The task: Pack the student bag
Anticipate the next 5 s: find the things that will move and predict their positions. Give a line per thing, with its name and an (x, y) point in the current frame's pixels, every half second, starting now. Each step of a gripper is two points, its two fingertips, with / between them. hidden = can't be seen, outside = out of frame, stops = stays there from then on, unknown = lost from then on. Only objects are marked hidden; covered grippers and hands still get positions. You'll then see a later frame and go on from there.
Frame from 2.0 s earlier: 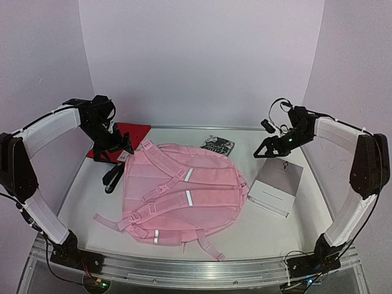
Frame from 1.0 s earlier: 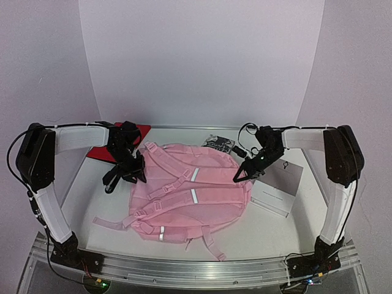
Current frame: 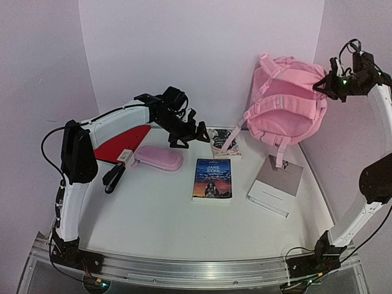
pink backpack: (287, 101) (293, 112) (288, 124) (264, 152) (259, 153) (246, 153) (233, 154) stops
blue Jane Eyre book: (213, 180) (213, 180) (213, 180) (213, 180) (210, 180) (202, 179) (194, 179) (190, 178) stops
grey and white hardcover book: (276, 186) (276, 186) (276, 186) (276, 186) (270, 186) (254, 189) (238, 191) (230, 192) stops
robot's left gripper: (189, 147)/(209, 141) (176, 143)/(197, 137) (175, 146)/(196, 139) (169, 150)/(190, 143) (169, 153)/(190, 147) (166, 154)/(188, 147) (160, 155)/(183, 149) (161, 154)/(183, 147) (173, 163)/(193, 155) (186, 170)/(200, 164) (185, 172)/(201, 165)
robot's right gripper: (315, 86)/(317, 88) (326, 91)/(329, 91) (307, 123)/(309, 121) (267, 168)/(269, 168) (292, 139)/(308, 140) (287, 173)/(299, 181) (250, 175)/(261, 183) (261, 149)/(274, 145) (241, 163)/(255, 154) (237, 166)/(249, 157) (249, 147)/(260, 147)

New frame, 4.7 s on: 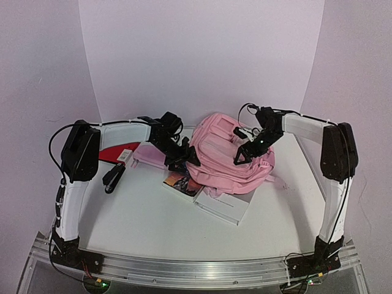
pink backpack: (230, 154) (230, 154) (230, 154) (230, 154) (231, 153) (226, 155) (218, 158) (218, 158) (222, 157) (225, 156) (225, 156)
grey and white hardcover book: (230, 192) (230, 192) (230, 192) (230, 192) (230, 192) (229, 193) (227, 193) (225, 194) (223, 194) (219, 195) (219, 195)
robot's left gripper: (186, 171)/(200, 165) (186, 172)/(202, 165) (188, 173)/(202, 167) (189, 173)/(202, 166) (192, 171)/(200, 168) (188, 160)/(189, 159) (163, 142)/(174, 136) (159, 170)/(175, 162) (181, 160)/(188, 156) (175, 166)/(192, 161) (207, 196)/(219, 195)
robot's right gripper: (236, 163)/(248, 157) (246, 155)/(255, 155) (246, 155)/(253, 158) (263, 144)/(274, 150) (266, 153)/(271, 156) (276, 147)/(276, 147) (254, 178)/(262, 185) (269, 161)/(281, 161) (267, 181)/(273, 182) (278, 174)/(285, 173) (258, 174)/(266, 171)

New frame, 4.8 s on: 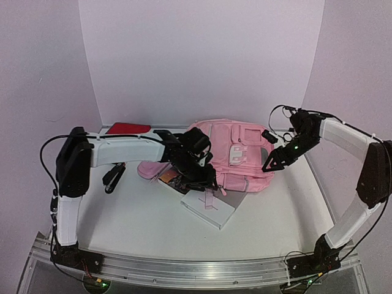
pink backpack: (225, 156) (225, 156) (225, 156) (225, 156) (225, 156) (226, 154) (231, 155) (232, 156) (232, 155) (233, 150) (229, 149)
blue Jane Eyre book: (186, 175) (186, 175) (186, 175) (185, 175) (185, 176) (187, 183) (190, 189) stops
grey and white hardcover book: (219, 195) (219, 195) (219, 195) (219, 195) (219, 195) (227, 199) (238, 202) stops
robot's left gripper: (204, 190)/(216, 189) (215, 192)/(224, 192) (217, 194)/(228, 195) (213, 190)/(220, 190) (211, 190)/(213, 190) (207, 185)/(208, 185) (217, 186)/(218, 186) (220, 185)/(221, 185) (220, 183)/(221, 183) (217, 177)/(218, 177) (202, 150)/(203, 149)
robot's right gripper: (263, 170)/(271, 166) (255, 178)/(262, 175) (246, 185)/(253, 182) (241, 187)/(251, 182) (246, 185)/(251, 181) (260, 179)/(261, 179) (262, 172)/(269, 161) (236, 187)/(239, 174) (235, 182)/(236, 174) (236, 176)/(236, 176) (258, 143)/(258, 143)

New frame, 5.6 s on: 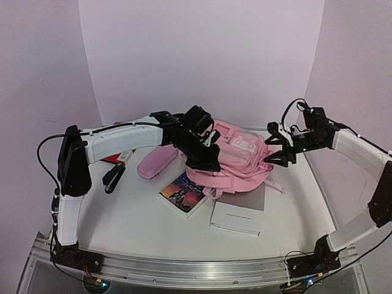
pink backpack: (229, 157) (230, 155) (232, 154) (240, 149) (243, 159) (243, 159) (241, 157) (243, 155) (241, 159) (240, 163) (237, 164)
robot's left gripper: (218, 170)/(219, 170) (222, 165)/(223, 165) (206, 165)/(207, 165) (203, 148)/(204, 147) (218, 160)/(219, 160) (219, 159)/(220, 159) (205, 153)/(206, 153) (203, 143)/(204, 143) (195, 139)/(196, 139) (190, 140)/(196, 138) (134, 153)/(149, 143)
robot's right gripper: (264, 160)/(265, 143) (237, 171)/(237, 162) (241, 161)/(241, 161) (267, 146)/(268, 141) (245, 161)/(246, 147) (236, 159)/(236, 157) (242, 147)/(242, 147) (258, 134)/(258, 133) (267, 125)/(267, 124) (263, 128)/(263, 128) (241, 151)/(244, 147)

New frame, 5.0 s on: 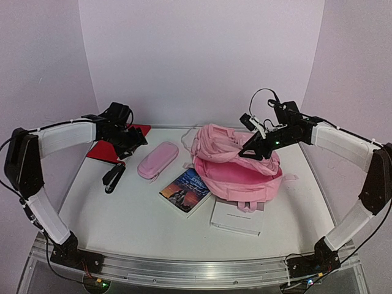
red binder: (119, 143) (119, 143) (119, 143) (120, 142) (121, 142) (122, 141) (122, 137) (139, 122) (183, 105) (213, 96) (220, 96)
robot's left gripper: (131, 154)/(146, 143) (101, 173)/(110, 159) (102, 169)/(107, 158) (111, 164)/(113, 157) (115, 159)/(116, 155) (117, 156)/(117, 152) (117, 143)/(117, 143) (123, 119)/(123, 118) (171, 105)/(171, 105) (202, 105)/(202, 105) (205, 102)/(205, 102)
robot's right gripper: (240, 153)/(244, 147) (235, 149)/(246, 138) (241, 132)/(254, 126) (244, 128)/(256, 125) (245, 127)/(257, 125) (245, 127)/(257, 125) (245, 127)/(257, 125) (245, 115)/(257, 120) (239, 99)/(246, 114) (231, 100)/(237, 118) (232, 100)/(239, 117)

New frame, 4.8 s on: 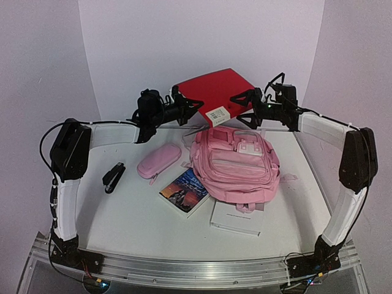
red binder: (216, 97) (223, 100) (227, 112) (233, 126) (229, 138) (220, 141) (212, 145) (206, 146) (195, 138) (178, 124) (188, 129)
robot's left gripper: (203, 103)/(203, 103) (207, 105)/(207, 104) (196, 127)/(203, 115) (177, 111)/(192, 106) (187, 122)/(199, 125) (182, 124)/(195, 134) (175, 107)/(188, 117) (191, 135)/(194, 140) (183, 128)/(184, 128) (165, 112)/(165, 112) (165, 121)/(165, 121)
robot's right gripper: (232, 100)/(238, 117) (234, 103)/(237, 111) (245, 101)/(246, 105) (251, 126)/(252, 127) (250, 144)/(249, 142) (246, 145)/(245, 142) (236, 150)/(235, 146) (234, 153)/(232, 149) (234, 136)/(232, 123) (253, 173)/(251, 160) (234, 141)/(239, 136)

